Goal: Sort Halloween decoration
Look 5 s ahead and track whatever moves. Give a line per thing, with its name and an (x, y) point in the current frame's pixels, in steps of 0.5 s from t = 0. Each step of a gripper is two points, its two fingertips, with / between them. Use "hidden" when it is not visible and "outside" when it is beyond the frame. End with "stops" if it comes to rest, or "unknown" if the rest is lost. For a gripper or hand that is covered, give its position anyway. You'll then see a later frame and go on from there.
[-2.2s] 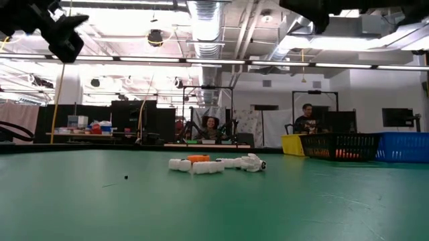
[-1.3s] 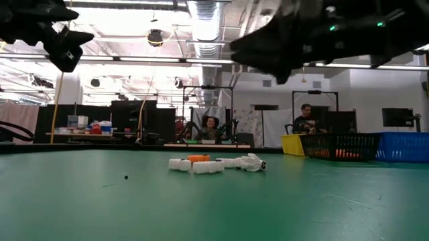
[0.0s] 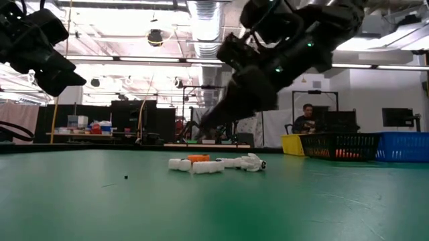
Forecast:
orange pumpkin decoration: (198, 159) (198, 159) (199, 159) (199, 159) (214, 126) (271, 106) (309, 156) (310, 159) (310, 159) (312, 161) (324, 131)
robot's left gripper: (86, 81)/(78, 68) (87, 83)/(79, 71) (86, 83)/(79, 72) (85, 86)/(77, 75) (84, 87)/(77, 76) (82, 92)/(74, 81) (94, 83)/(93, 72) (96, 82)/(99, 69) stops
robot's right gripper: (200, 125)/(201, 124) (191, 146)/(190, 143) (198, 161)/(195, 158) (203, 164)/(203, 164) (206, 120)/(206, 121) (276, 90)/(277, 90) (317, 98)/(318, 98) (302, 118)/(307, 121) (303, 155)/(316, 157) (307, 166)/(311, 167) (321, 137)/(322, 137)

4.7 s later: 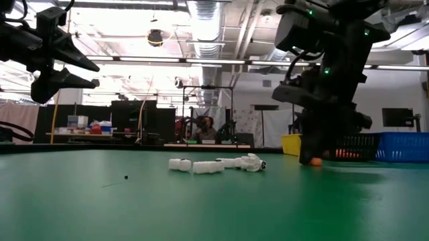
orange pumpkin decoration: (313, 161) (331, 112) hidden hidden hidden hidden hidden hidden hidden hidden hidden
robot's left gripper: (96, 83)/(99, 69) (95, 84)/(99, 70) (95, 84)/(99, 70) (95, 84)/(99, 70) (90, 94)/(94, 81) (85, 101)/(90, 90) (85, 102)/(89, 91) (85, 102)/(89, 91) (84, 103)/(88, 93) stops
robot's right gripper: (309, 164)/(311, 164) (328, 114)/(330, 114) (331, 118)/(341, 117) (289, 104)/(302, 110) (265, 72)/(273, 84) (267, 68)/(275, 81) (271, 38)/(273, 57) (272, 10)/(269, 37) (263, 36)/(258, 74) (231, 18)/(228, 51) (253, 85)/(248, 91)

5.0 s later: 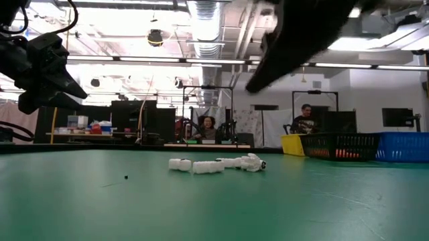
white ghost decoration: (253, 164) (253, 164) (253, 164) (253, 164) (253, 164) (253, 164) (253, 164) (259, 166) (269, 167) (277, 147) (293, 106)
robot's left gripper: (82, 106)/(87, 95) (81, 107)/(85, 97) (81, 107)/(85, 97) (98, 54)/(91, 39) outside (90, 12)/outside (92, 16)/outside (91, 24)/(76, 2) stops
robot's right gripper: (253, 85)/(248, 91) (251, 144)/(243, 142) (256, 159)/(247, 155) (255, 158)/(247, 154) (257, 158)/(247, 154) (260, 155)/(249, 152) (247, 151)/(238, 146) (263, 186)/(249, 177) (278, 187)/(268, 179) (276, 180)/(275, 179) (275, 98)/(275, 98)

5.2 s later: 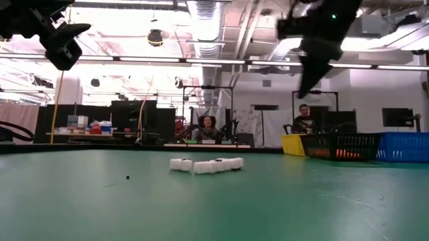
white ghost decoration: (307, 95) (365, 104) (375, 118) hidden hidden hidden hidden hidden hidden hidden hidden
robot's left gripper: (91, 26)/(78, 3) (92, 27)/(80, 5) (97, 33)/(88, 12) (94, 15)/outside (91, 39)/(77, 21) (94, 47)/(81, 30) (97, 55)/(84, 37) (99, 56)/(86, 39) (100, 59)/(87, 42) stops
robot's right gripper: (301, 96)/(301, 96) (358, 101)/(358, 101) (370, 117)/(376, 116) (304, 105)/(312, 107) (252, 89)/(254, 95) (214, 128)/(220, 132) (220, 143)/(226, 144) (221, 158)/(229, 159) (225, 170)/(233, 169) (236, 188)/(241, 187) (233, 175)/(234, 175)

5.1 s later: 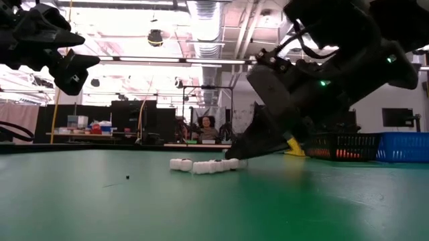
white ghost decoration: (239, 163) (271, 117) (334, 106) (365, 115) (377, 123) hidden hidden hidden hidden hidden hidden
white ghost decoration: (224, 164) (224, 164) (224, 164) (224, 164) (224, 164) (224, 164) (224, 164) (224, 164) (222, 165) (238, 164) (279, 162)
white ridged decoration: (208, 167) (208, 167) (208, 167) (208, 167) (208, 167) (208, 167) (208, 167) (207, 167) (201, 167) (218, 167) (261, 164)
robot's right gripper: (234, 163)/(235, 163) (265, 112)/(266, 113) (332, 101)/(333, 101) (368, 113)/(370, 113) (372, 123)/(383, 120) (335, 115)/(350, 112) (238, 98)/(239, 103) (219, 150)/(214, 152) (223, 185)/(219, 183) (231, 192)/(229, 191) (270, 170)/(268, 169)

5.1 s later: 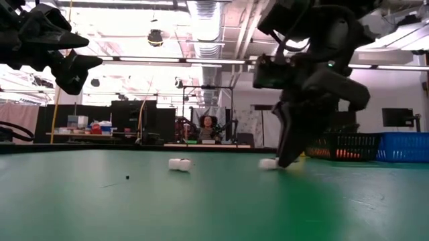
white ghost decoration: (288, 161) (294, 162) (295, 135) (331, 105) (368, 103) hidden hidden hidden hidden hidden hidden
robot's right gripper: (280, 165)/(278, 165) (292, 168)/(290, 167) (286, 144)/(286, 143) (332, 102)/(336, 101) (363, 100)/(367, 98) (381, 126)/(393, 123) (350, 131)/(367, 126) (283, 99)/(284, 105) (268, 92)/(257, 95) (275, 158)/(259, 154) (269, 167)/(259, 163)

